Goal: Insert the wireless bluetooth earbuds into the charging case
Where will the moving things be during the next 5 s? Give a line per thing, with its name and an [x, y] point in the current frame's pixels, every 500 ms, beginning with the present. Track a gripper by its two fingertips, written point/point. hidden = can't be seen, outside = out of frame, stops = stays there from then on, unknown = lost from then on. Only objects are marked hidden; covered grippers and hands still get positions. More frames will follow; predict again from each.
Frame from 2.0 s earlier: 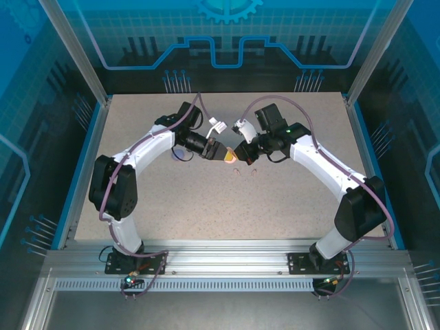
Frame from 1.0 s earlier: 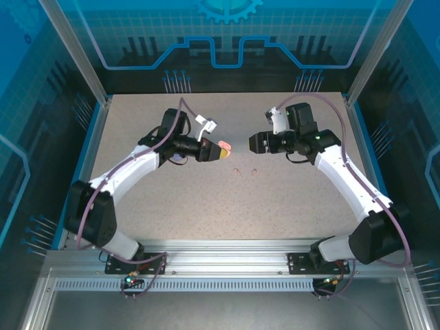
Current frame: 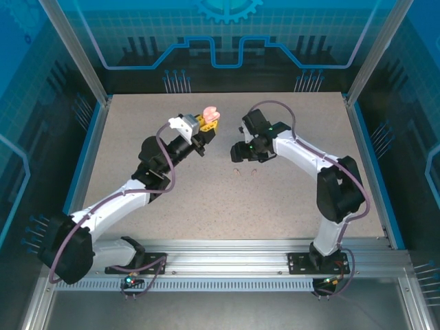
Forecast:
pink charging case: [210, 115] [201, 104] stops
robot's left gripper: [212, 117]/[215, 120] [204, 105]/[208, 108] [202, 106]/[206, 109] stops
robot's right gripper: [235, 158]/[250, 157] [232, 167]/[244, 164] [231, 169]/[241, 166] [232, 171]/[241, 168] [232, 171]/[239, 168] [232, 171]/[239, 169] [232, 172]/[239, 169] [234, 173]/[240, 170] [234, 172]/[239, 170] [234, 171]/[238, 170] [237, 170]/[238, 169]

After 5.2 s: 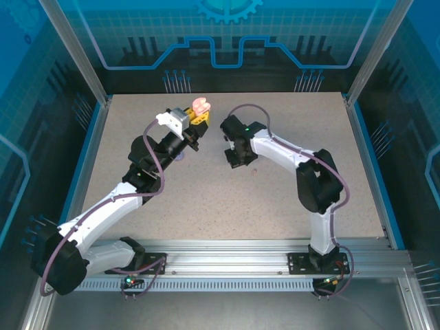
pink charging case: [201, 107] [206, 108] [219, 114] [224, 116] stops
robot's left gripper: [203, 109]/[207, 112] [207, 110]/[211, 114] [221, 115]/[224, 119] [225, 119]/[228, 122] stops
robot's right gripper: [236, 163]/[238, 162] [245, 124]/[248, 123] [257, 95]/[260, 94] [238, 102]/[241, 100] [229, 110]/[232, 108] [227, 111]/[230, 109] [225, 114]/[227, 112] [224, 116]/[226, 114] [222, 120]/[228, 116] [220, 115]/[236, 106] [251, 106]/[270, 106]

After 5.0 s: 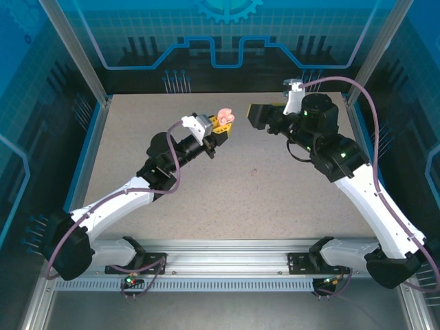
pink charging case: [225, 118] [221, 120] [218, 123] [216, 123] stops
pink earbud: [224, 117] [220, 120] [217, 123] [215, 123] stops
robot's left gripper: [226, 120]/[230, 123] [223, 123]/[226, 126] [220, 125]/[223, 129] [218, 126]/[221, 130] stops
robot's right gripper: [252, 107]/[270, 106] [258, 137]/[274, 145] [247, 151]/[263, 159] [247, 154]/[261, 161] [248, 162]/[259, 168] [249, 166]/[260, 172] [248, 166]/[259, 172] [249, 167]/[258, 172] [250, 169]/[258, 173] stops

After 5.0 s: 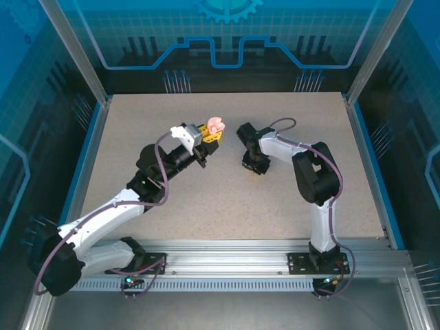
pink charging case: [215, 126] [215, 126] [217, 124] [219, 125] [223, 121] [227, 116] stops
pink earbud: [214, 126] [214, 126] [215, 124] [218, 125] [222, 120] [226, 116] stops
pink earbud: [254, 172] [256, 173] hidden hidden hidden [245, 106] [240, 111] [234, 117] stops
robot's left gripper: [217, 128]/[220, 131] [217, 128]/[220, 131] [218, 126]/[222, 130] [221, 127]/[224, 131] [224, 125]/[227, 128] [229, 119]/[232, 123] stops
robot's right gripper: [253, 170]/[256, 171] [257, 169]/[259, 170] [260, 146]/[263, 147] [257, 113]/[260, 114] [257, 95]/[259, 95] [250, 94]/[252, 94] [244, 102]/[245, 101] [236, 107]/[238, 106] [235, 109]/[237, 109] stops

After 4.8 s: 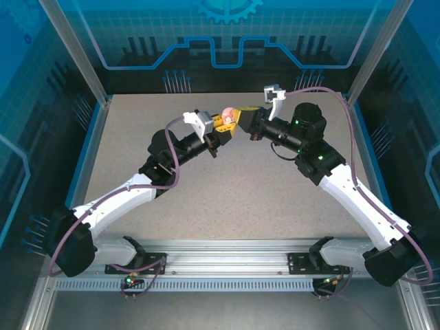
pink charging case: [230, 116] [230, 117] [230, 117] [230, 120] [231, 123] [232, 126] [234, 129] [237, 132] [239, 134] [240, 135] [240, 139]
pink earbud: [228, 115] [228, 116] [228, 116] [229, 119] [230, 122] [230, 125] [233, 128] [235, 130] hidden hidden hidden
pink earbud: [232, 119] [232, 120] [231, 120] [232, 123] [232, 126] [233, 129] [235, 132] [238, 134] hidden hidden hidden
robot's left gripper: [232, 119]/[235, 123] [232, 120]/[235, 123] [232, 120]/[235, 123] [232, 120]/[235, 123] [232, 121]/[235, 124] [233, 129]/[236, 132] [237, 134]/[239, 138] [238, 136]/[241, 139] [242, 137]/[244, 140] [243, 136]/[246, 140] [239, 140]/[241, 143]
robot's right gripper: [236, 111]/[238, 111] [237, 113]/[238, 112] [235, 114]/[242, 112] [236, 113]/[251, 108] [250, 112]/[268, 111] [248, 107]/[268, 111] [239, 101]/[259, 106] [232, 112]/[251, 115] [234, 119]/[253, 121] [238, 123]/[257, 124] [260, 119]/[279, 127]

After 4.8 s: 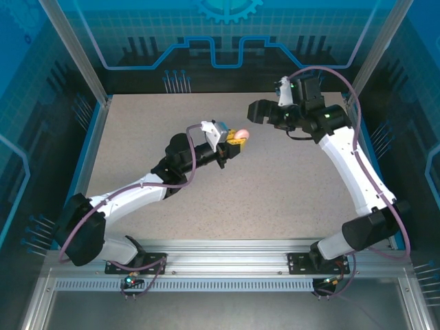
pink charging case: [241, 136] [237, 144] [233, 148] hidden hidden hidden hidden [216, 155] stops
robot's left gripper: [242, 136]/[244, 139] [237, 149]/[240, 151] [233, 150]/[236, 151] [231, 154]/[234, 154] [221, 157]/[224, 157] [214, 157]/[221, 156] [205, 152]/[214, 152] [190, 128]/[205, 129] [167, 125]/[191, 130] [148, 140]/[174, 145] [135, 150]/[160, 150]
robot's right gripper: [250, 113]/[269, 119] [263, 145]/[281, 153] [267, 152]/[285, 159] [268, 152]/[287, 159] [268, 152]/[287, 160] [269, 151]/[288, 159] [270, 150]/[290, 158] [278, 145]/[299, 153] [289, 133]/[314, 141] [300, 135]/[326, 141] [294, 155]/[319, 155]

